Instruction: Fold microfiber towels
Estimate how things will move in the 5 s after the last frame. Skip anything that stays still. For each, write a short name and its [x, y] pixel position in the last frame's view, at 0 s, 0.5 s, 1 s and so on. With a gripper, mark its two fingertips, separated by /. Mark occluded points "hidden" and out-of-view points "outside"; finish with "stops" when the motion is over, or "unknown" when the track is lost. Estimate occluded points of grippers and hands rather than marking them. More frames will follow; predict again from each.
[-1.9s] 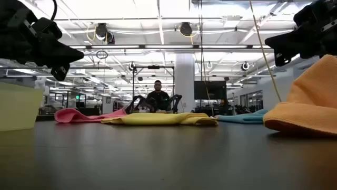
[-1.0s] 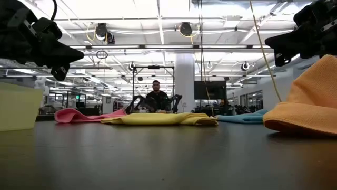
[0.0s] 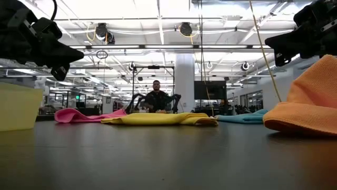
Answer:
pink microfiber towel: [91, 116] [91, 116] [91, 116] [91, 116] [91, 116] [91, 116] [91, 116] [91, 116] [91, 116] [97, 112] [114, 100]
left gripper: [84, 56]/[83, 53] [89, 36]/[88, 33] [88, 26]/[87, 24] [115, 64]/[112, 62] [125, 103]/[133, 102] [122, 116]/[130, 115] [125, 116]/[130, 115] [125, 116]/[129, 115] [125, 116]/[128, 115] [127, 104]/[130, 103] [133, 74]/[136, 72]

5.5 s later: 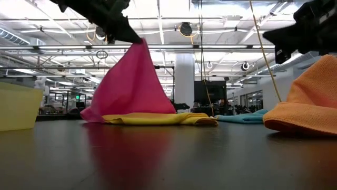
pink microfiber towel: [131, 89] [141, 80] [135, 80] [136, 80] [136, 80] [139, 55] [155, 30] [176, 28] [176, 57] [175, 87] [174, 105]
left gripper: [140, 43]/[142, 41] [143, 24]/[145, 21] [142, 22]/[143, 19] [142, 22]/[143, 19] [142, 22]/[143, 20] outside outside outside outside outside [108, 80]/[111, 76]
right gripper: [263, 36]/[264, 34] [250, 31]/[251, 28] [213, 69]/[214, 64] [182, 82]/[185, 78] [152, 96]/[156, 91] [171, 51]/[174, 47] [183, 24]/[185, 21] outside outside outside [223, 84]/[225, 80]

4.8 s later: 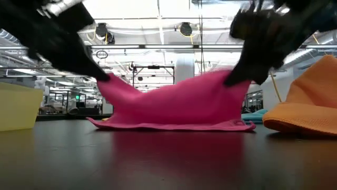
pink microfiber towel: [175, 105] [172, 105] [169, 105] [182, 92] [205, 69] [172, 100] [166, 106] [161, 112] [158, 116] stops
left gripper: [106, 81]/[110, 78] [111, 77]/[113, 73] [115, 72]/[117, 69] outside outside [110, 64]/[113, 61] [98, 75]/[101, 71] [87, 86]/[90, 81] [79, 92]/[83, 87] stops
right gripper: [224, 85]/[226, 81] [221, 83]/[223, 79] [219, 82]/[219, 78] outside outside [226, 74]/[226, 71] [230, 82]/[229, 78] [235, 89]/[232, 86] [238, 100]/[233, 93] [241, 110]/[231, 97] [249, 103]/[231, 90]

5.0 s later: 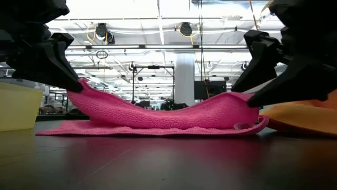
pink microfiber towel: [158, 116] [156, 117] [156, 114] [159, 104] [153, 117] [147, 118] [141, 114] [141, 117] [141, 122] [141, 127] [149, 128]
left gripper: [79, 92]/[83, 87] [80, 92]/[83, 87] [88, 87]/[91, 82] [107, 75]/[110, 72] [87, 100]/[90, 95] [65, 99]/[68, 92] [53, 88]/[56, 80] [47, 93]/[56, 84] [41, 82]/[60, 78] [35, 86]/[62, 90] [43, 115]/[64, 114]
right gripper: [249, 103]/[231, 90] [243, 104]/[233, 95] [234, 93]/[229, 88] [221, 66]/[219, 63] [224, 90]/[222, 85] [237, 104]/[233, 98] [255, 114]/[251, 109] [258, 111]/[252, 107] [255, 99]/[249, 95] [246, 97]/[243, 92] [255, 111]/[252, 105]

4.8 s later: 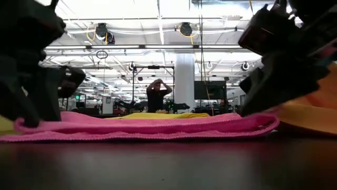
pink microfiber towel: [141, 128] [161, 128] [164, 129] [172, 130] [179, 131] [183, 130] [208, 132] [217, 134] [188, 130] [182, 129] [189, 132]
orange microfiber towel: [309, 105] [312, 105] [312, 105] [315, 104] [319, 103] stops
left gripper: [33, 126]/[57, 125] [60, 99]/[75, 98] [104, 126]/[111, 124] [114, 125]/[120, 122] [124, 123]/[129, 121] [129, 110]/[133, 107] [130, 116]/[135, 112] [130, 119]/[135, 115] [126, 117]/[131, 113] [132, 109]/[138, 106] [128, 121]/[137, 117]
right gripper: [243, 116]/[241, 112] [273, 102]/[269, 94] [235, 127]/[231, 125] [245, 123]/[240, 121] [255, 120]/[250, 118] [235, 100]/[231, 96] [254, 120]/[249, 116] [225, 124]/[220, 119] [225, 118]/[221, 114] [210, 102]/[205, 97] [219, 112]/[215, 107]

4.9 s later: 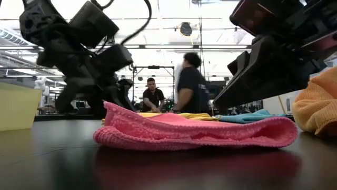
pink microfiber towel: [191, 131] [182, 134] [172, 133] [163, 132] [161, 132] [172, 133] [183, 134] [179, 104] [179, 104] [174, 102] [173, 85]
left gripper: [124, 119]/[134, 116] [145, 126]/[152, 123] [111, 130]/[129, 125] [77, 135]/[105, 127] [65, 140]/[97, 128] [85, 145]/[111, 128] [105, 149]/[125, 128] [132, 81]/[126, 67] [137, 80]/[133, 68] [126, 78]/[122, 65] [91, 54]/[88, 38]
right gripper: [218, 108]/[213, 103] [225, 129]/[220, 125] [218, 128]/[212, 124] [210, 127]/[204, 124] [209, 121]/[202, 118] [219, 107]/[209, 103] [228, 92]/[216, 88] [262, 105]/[224, 92] [258, 119]/[221, 83] [236, 107]/[230, 75] [255, 79]/[267, 50]

